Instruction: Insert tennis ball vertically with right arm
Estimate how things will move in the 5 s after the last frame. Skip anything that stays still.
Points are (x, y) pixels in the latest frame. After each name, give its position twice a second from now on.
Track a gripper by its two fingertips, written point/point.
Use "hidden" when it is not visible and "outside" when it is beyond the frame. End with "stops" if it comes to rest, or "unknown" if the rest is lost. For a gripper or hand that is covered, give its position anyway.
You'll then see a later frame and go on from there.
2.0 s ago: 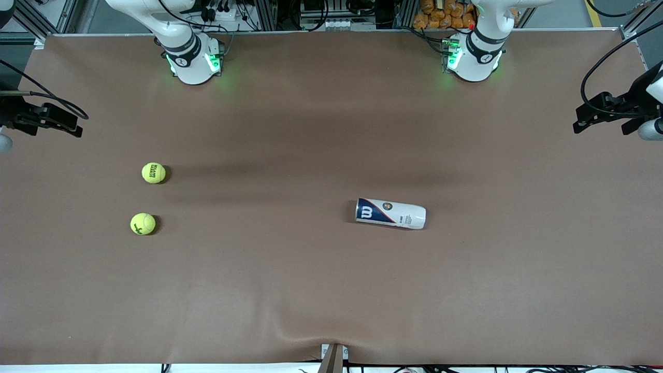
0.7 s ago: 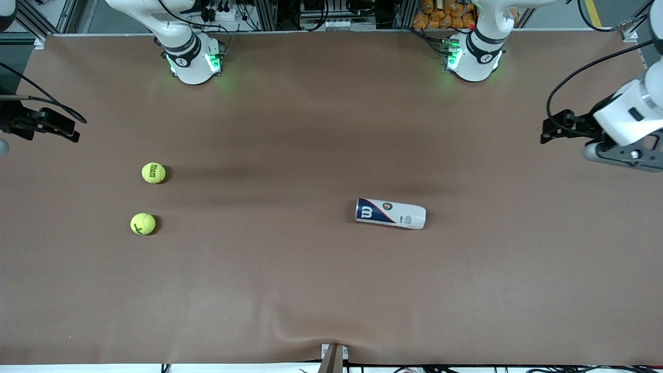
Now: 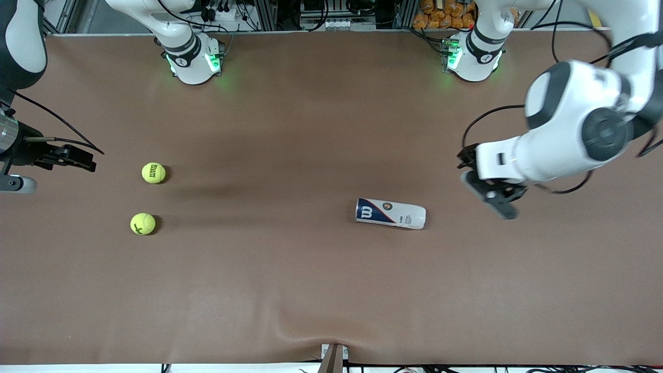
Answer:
white and blue tennis ball can: (391, 213) (391, 213) (391, 213) (391, 213) (391, 213) (391, 213) (391, 213) (391, 214) (390, 218) (375, 220) (360, 222)
robot's left gripper: (460, 167)/(487, 192) (431, 184)/(445, 214) (408, 195)/(414, 225) (398, 203)/(400, 232) (389, 199)/(386, 227) (393, 199)/(390, 227) (393, 199)/(390, 226) (392, 203)/(389, 229) (388, 209)/(386, 227) (380, 216)/(380, 231) (361, 216)/(362, 234)
robot's right gripper: (54, 166)/(93, 168) (53, 167)/(92, 169) (55, 166)/(94, 169) (54, 166)/(93, 168) (54, 166)/(93, 168) (54, 166)/(93, 169) (68, 182)/(105, 185) (91, 203)/(124, 206) (102, 210)/(133, 212) (111, 216)/(140, 218) (120, 220)/(148, 221)

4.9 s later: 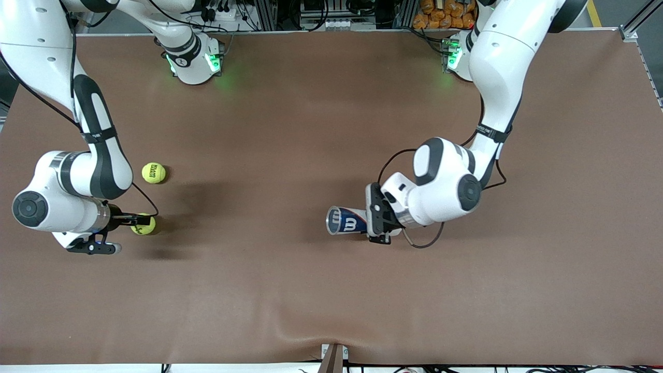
white and blue tennis ball can: (362, 222) (346, 227) (320, 220) (298, 208) (283, 195) (274, 186) stops
yellow tennis ball: (143, 224) (143, 224) (143, 224) (143, 224) (144, 224) (144, 224) (144, 223) (145, 223) (139, 214) (158, 201) (213, 181)
robot's left gripper: (362, 215)/(363, 233) (351, 222)/(353, 241) (321, 215)/(324, 234) (296, 202)/(300, 223) (274, 186)/(277, 204) (271, 184)/(274, 201) (268, 180)/(271, 197) stops
robot's right gripper: (119, 220)/(147, 221) (130, 220)/(156, 222) (130, 220)/(157, 222) (132, 221)/(158, 223) (134, 223)/(156, 225) (128, 227)/(150, 228) (131, 224)/(153, 226) (135, 222)/(154, 223) (129, 222)/(148, 223) (137, 196)/(158, 198) (215, 166)/(236, 174)

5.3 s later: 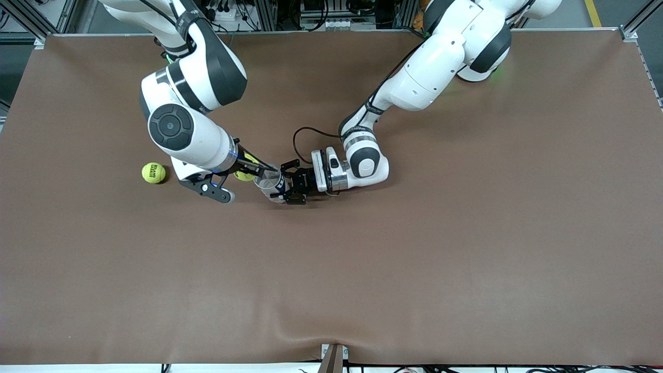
yellow tennis ball: (246, 169) (259, 174) (265, 176) stops
robot's right gripper: (236, 162)/(257, 171) (249, 166)/(269, 175) (249, 164)/(276, 176) (245, 165)/(273, 179) (186, 180)/(216, 192) (141, 192)/(171, 198) (130, 182)/(156, 185) (135, 174)/(161, 175) (138, 168)/(164, 170) (142, 173)/(167, 175) (145, 177)/(162, 179)

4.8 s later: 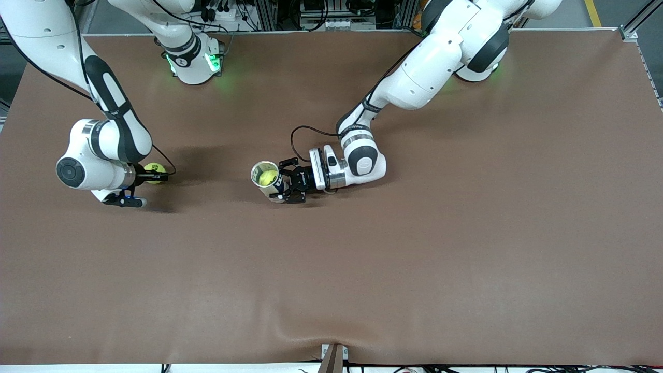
yellow tennis ball: (154, 173) (140, 182) (185, 180) (236, 172) (259, 174) (264, 175) (266, 171) stops
robot's right gripper: (147, 175)/(165, 176) (132, 183)/(151, 183) (175, 183)/(196, 187) (236, 167)/(257, 175) (248, 173)/(269, 181) (248, 171)/(277, 181) (239, 177)/(268, 188) (205, 185)/(236, 195) (150, 189)/(183, 194) (99, 176)/(134, 177) (63, 149)/(101, 147)

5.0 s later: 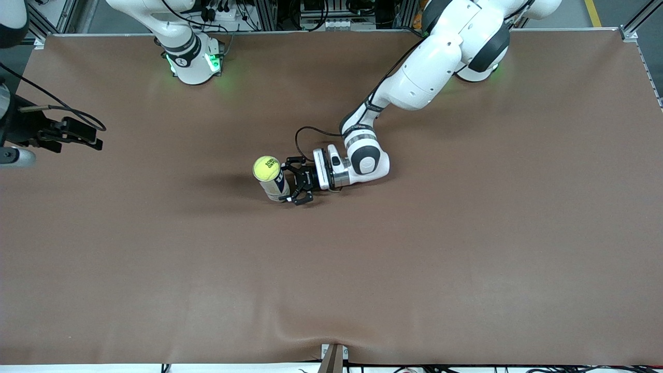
robot's left gripper: (274, 172)/(278, 198) (282, 167)/(287, 193) (293, 166)/(298, 192) (312, 160)/(316, 188) (344, 170)/(347, 198) (396, 177)/(395, 205) (449, 179)/(446, 209) (463, 177)/(466, 206) (492, 177)/(502, 203) (498, 173)/(518, 194) (501, 150)/(533, 162)
robot's right gripper: (63, 149)/(101, 146) (43, 143)/(84, 140) (41, 128)/(83, 128) (44, 128)/(84, 131) (43, 129)/(84, 129) (42, 130)/(83, 129) (36, 130)/(79, 128) (28, 129)/(70, 131) (30, 128)/(71, 132) (26, 135)/(68, 138) (25, 137)/(68, 139)

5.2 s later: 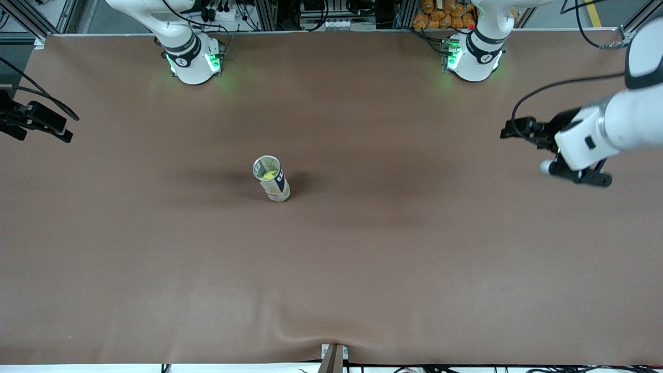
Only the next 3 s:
robot's left gripper: (502, 136)/(536, 146) (552, 131)/(594, 133) (565, 134)/(609, 134) (575, 127)/(618, 125) (576, 129)/(619, 127) (593, 122)/(638, 119) (592, 123)/(637, 120)

